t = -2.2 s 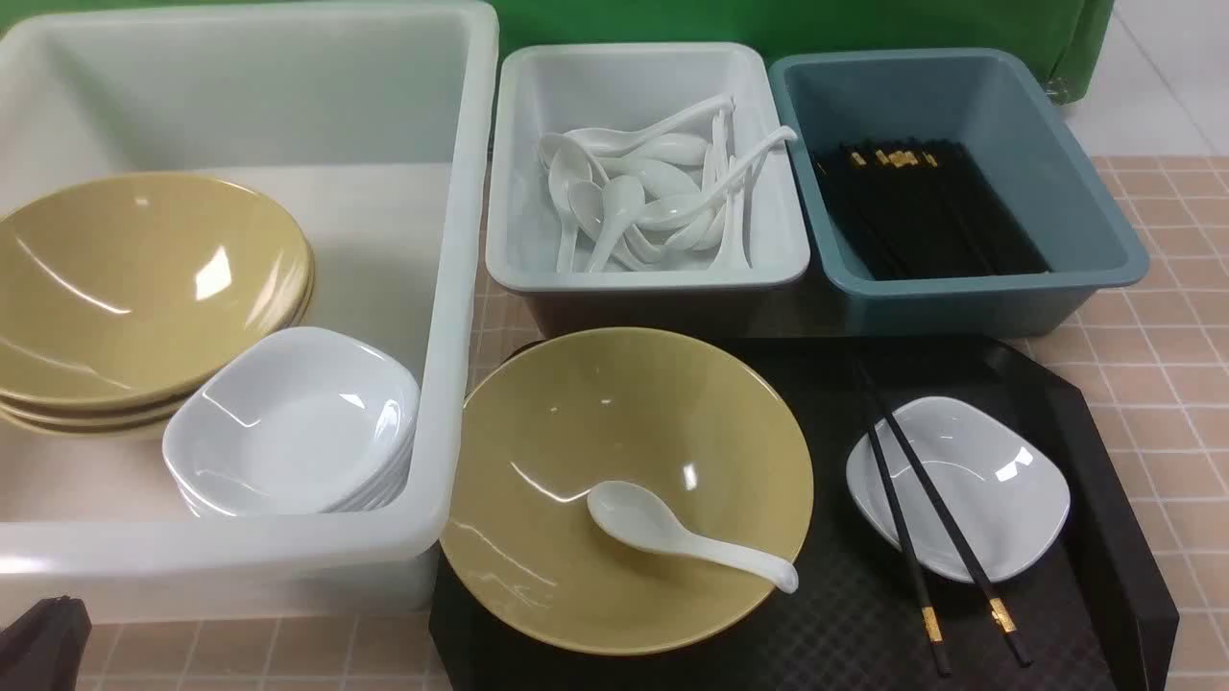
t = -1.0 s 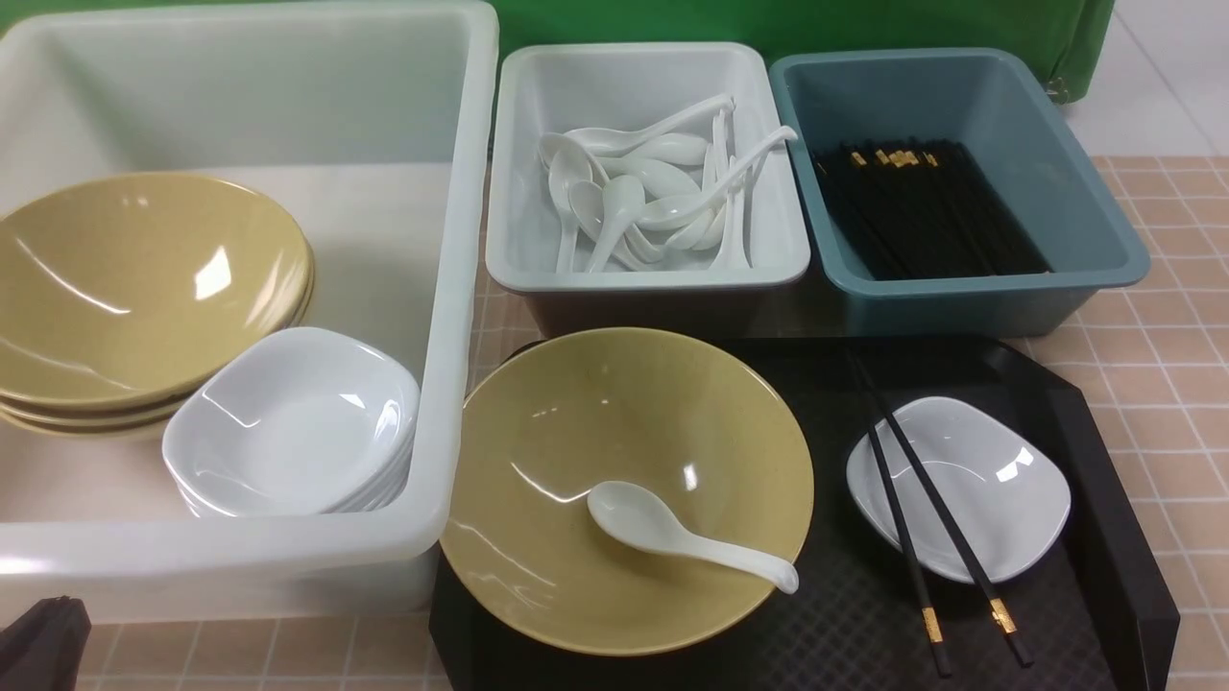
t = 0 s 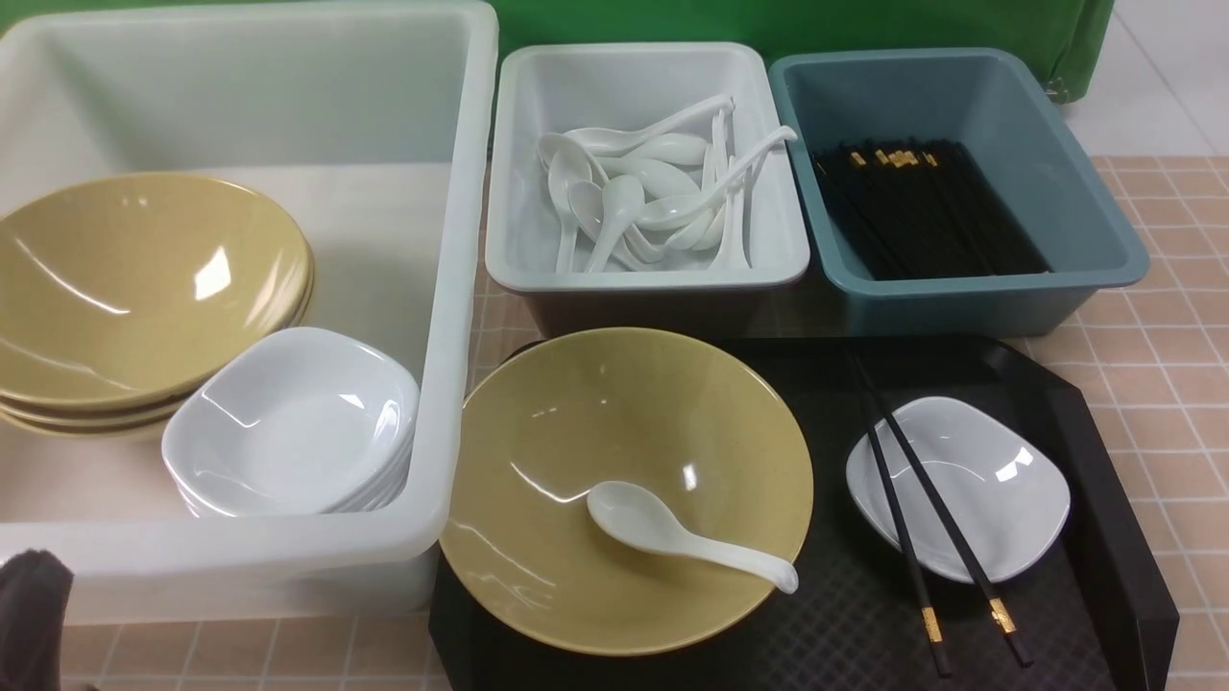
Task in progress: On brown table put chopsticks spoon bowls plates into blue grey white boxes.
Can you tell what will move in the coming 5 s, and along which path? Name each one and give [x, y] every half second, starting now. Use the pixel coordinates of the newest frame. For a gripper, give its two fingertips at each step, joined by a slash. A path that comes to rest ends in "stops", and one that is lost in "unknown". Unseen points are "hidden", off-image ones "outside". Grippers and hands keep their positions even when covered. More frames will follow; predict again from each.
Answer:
black chopstick with gold band: [897, 518] [897, 518] [897, 518] [897, 518] [897, 518] [897, 518] [907, 517] [952, 472] [957, 296] [923, 184] hidden
black chopstick with gold band: [941, 511] [941, 511] [941, 511] [941, 511] [941, 511] [941, 511] [931, 512] [961, 470] [967, 294] [932, 183] hidden
robot's left gripper: [49, 576]/[49, 576] [20, 527]/[20, 527] [62, 481]/[62, 481] [177, 544]/[178, 544] [467, 575]/[468, 575] [470, 580]/[470, 580] [458, 572]/[458, 572] [464, 563]/[464, 563] [621, 373]/[621, 373] [669, 119]/[670, 119] [368, 417]/[368, 417]
robot's right gripper: outside outside outside [1227, 567]/outside [1033, 525]/[1059, 511] [871, 496]/[949, 465] [880, 515]/[940, 490] [929, 507]/[950, 497] [936, 256]/[959, 248] [911, 103]/[935, 101] [792, 219]/[855, 193]

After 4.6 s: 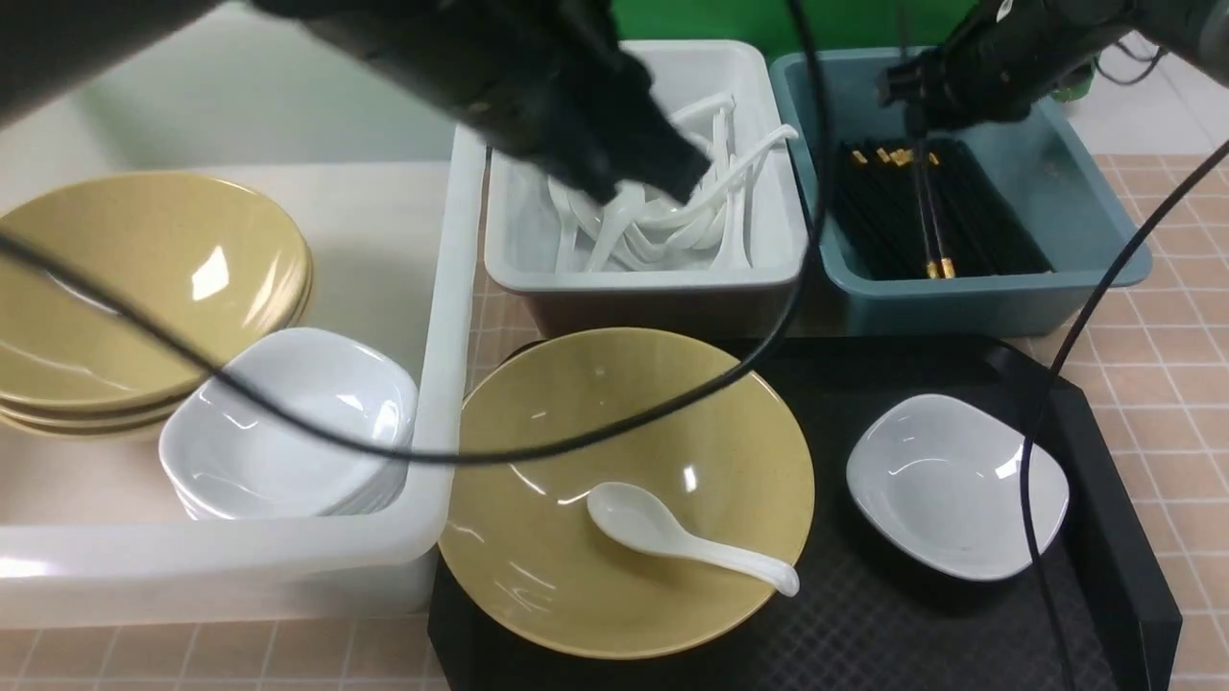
black chopstick with gold band: [916, 161] hidden hidden hidden [922, 215] stops
black chopstick with gold band: [926, 161] hidden hidden hidden [933, 215] stops
white soup spoon: [680, 534] [680, 534] [688, 534] [684, 494] [648, 207] [646, 152] [649, 207] stops
large tan bowl: [626, 489] [626, 489] [631, 490] [638, 491] [638, 491] [638, 491] [638, 491] [638, 491] [711, 485] [434, 313] [134, 167]
robot's left gripper: [632, 148]/[632, 148] [314, 471]/[314, 471] [243, 523]/[243, 523] [256, 487]/[256, 487] [247, 352]/[247, 352] [409, 263]/[409, 263] [547, 318]/[585, 343] [565, 329]/[620, 367] [608, 390]/[614, 393] [527, 151]/[528, 151] outside
robot's right gripper: [904, 141]/[942, 138] [746, 253]/[807, 217] [672, 564]/[713, 490] [703, 577]/[719, 545] [614, 204]/[640, 178] [639, 131]/[716, 96] [811, 96]/[870, 52] [952, 224]/[985, 194] [945, 215]/[972, 187] [720, 154]/[723, 146] [596, 108]/[599, 98]

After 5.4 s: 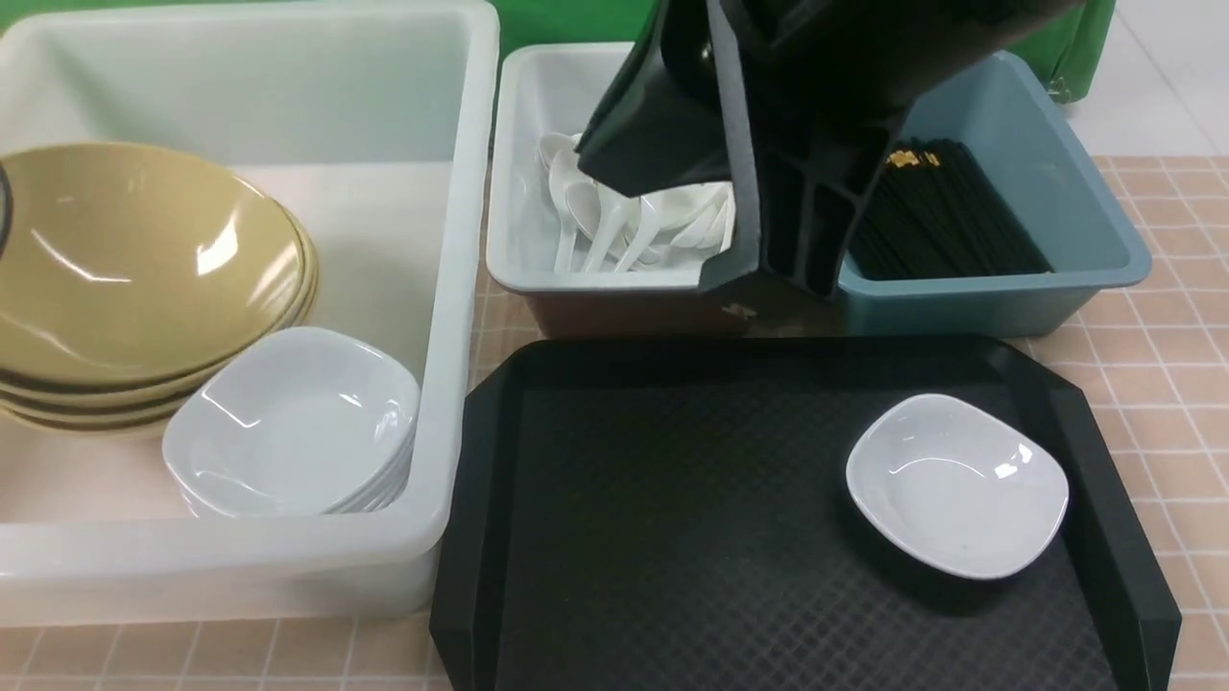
small white dish: [956, 486] [956, 486] [956, 486] [952, 488] [946, 492] [649, 302] [298, 297] [285, 397] [286, 418] stops
robot's left gripper: outside outside/[18, 76] [661, 310]/[733, 341] [842, 452]/[912, 482] [904, 471]/[912, 473] [638, 152]/[639, 153] [116, 303]/[117, 303] [198, 377]/[225, 381] [113, 330]/[181, 337] [102, 526]/[103, 526] [77, 534]/[78, 534]
robot's right gripper: [617, 187]/[620, 177] [753, 247]/[756, 240] [1115, 410]/[1120, 404] outside outside [955, 340]/[959, 333] [618, 394]/[621, 385] [643, 416]/[646, 406] [676, 416]/[679, 405] [846, 473]/[850, 460] [869, 420]/[875, 404]

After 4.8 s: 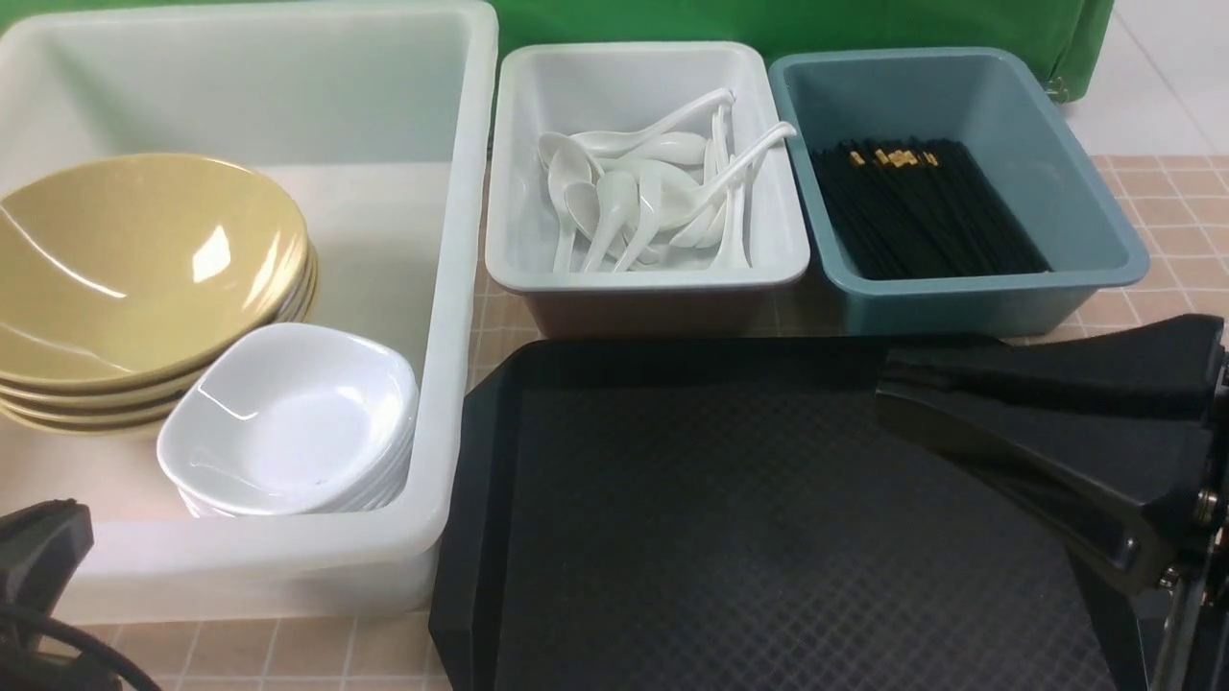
robot's left gripper: [73, 522]/[74, 522] [79, 537]/[79, 537] [79, 538]/[80, 538] [80, 539]/[80, 539] [80, 539]/[80, 539] [80, 539]/[80, 539] [79, 518]/[79, 518] [20, 548]/[20, 548] [69, 618]/[69, 618] stops
robot's right gripper: [873, 416]/[878, 402] [869, 420]/[875, 403] [1064, 375]/[1070, 369] outside outside stops

